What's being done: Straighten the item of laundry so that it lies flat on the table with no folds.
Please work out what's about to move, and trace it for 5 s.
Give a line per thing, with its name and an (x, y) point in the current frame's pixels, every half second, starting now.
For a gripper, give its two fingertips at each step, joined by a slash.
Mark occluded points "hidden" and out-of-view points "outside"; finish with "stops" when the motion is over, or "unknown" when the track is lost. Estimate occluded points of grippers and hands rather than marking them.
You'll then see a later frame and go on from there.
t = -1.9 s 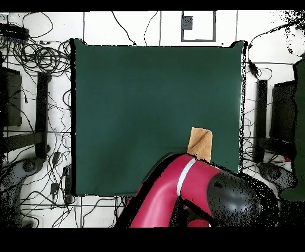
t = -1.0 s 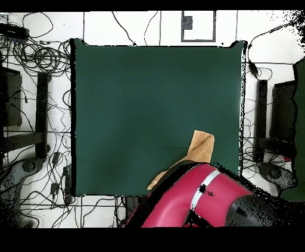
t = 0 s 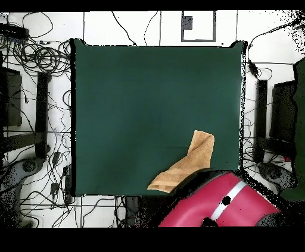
tan towel: (190, 171) (190, 171) (190, 171) (190, 171) (190, 171) (190, 171) (190, 171) (190, 171) (190, 171) (188, 168) (187, 158)
robot gripper: (210, 198)/(217, 194) (214, 202)/(222, 198) (217, 204)/(224, 200) (213, 202)/(221, 198) (209, 197)/(216, 193) (205, 192)/(212, 188) (205, 191)/(211, 188) (206, 191)/(210, 189) (205, 190)/(209, 188) (202, 183)/(206, 181) (200, 171)/(203, 169)

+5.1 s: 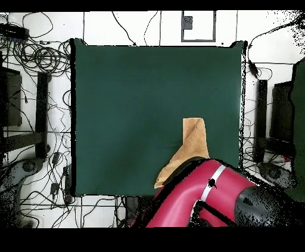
tan towel: (187, 156) (188, 148) (189, 144) (190, 143) (190, 142) (191, 142) (189, 144) (188, 146) (188, 147) (182, 145) (170, 140)
robot gripper: (199, 168)/(203, 166) (199, 160)/(203, 159) (199, 157)/(203, 156) (199, 155)/(203, 154) (199, 153)/(203, 153) (198, 152)/(202, 152) (196, 152)/(200, 153) (195, 155)/(200, 155) (195, 155)/(199, 156) (189, 152)/(193, 152) (177, 146)/(182, 147)

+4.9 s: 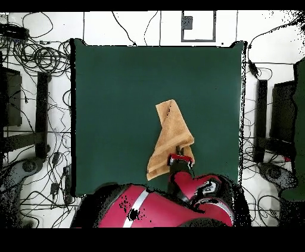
tan towel: (171, 140) (169, 140) (169, 141) (173, 143) (175, 144) (175, 144) (177, 145) (179, 146) (184, 148) (201, 153) (216, 157)
robot gripper: (177, 146)/(182, 147) (176, 146)/(181, 147) (176, 149)/(181, 151) (182, 157)/(188, 159) (181, 160)/(188, 163) (178, 160)/(184, 163) (180, 162)/(187, 165) (183, 164)/(190, 168) (191, 164)/(198, 168) (218, 166)/(224, 169) (244, 166)/(248, 169)

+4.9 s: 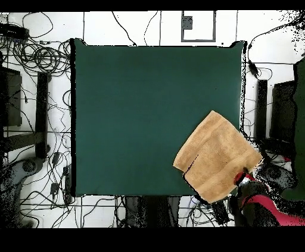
tan towel: (217, 157) (214, 154) (213, 151) (212, 149) (214, 152) (213, 152) (213, 152) (212, 152) (213, 155) (216, 160) (217, 162)
robot gripper: (244, 168)/(249, 170) (241, 160)/(245, 162) (237, 154)/(242, 157) (236, 155)/(240, 157) (242, 163)/(247, 164) (242, 163)/(247, 164) (242, 161)/(247, 162) (240, 161)/(246, 162) (242, 169)/(248, 169) (244, 180)/(252, 178) (243, 184)/(253, 181)

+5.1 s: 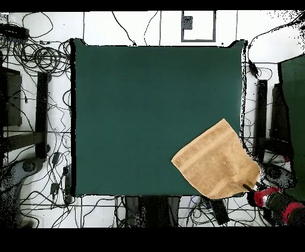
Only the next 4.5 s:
robot gripper: (243, 184)/(253, 181) (244, 184)/(254, 180) (247, 185)/(257, 182) (254, 194)/(264, 190) (260, 199)/(271, 196) (256, 184)/(268, 184) (239, 166)/(250, 166) (212, 166)/(223, 166) (204, 171)/(215, 172) (204, 171)/(214, 173)

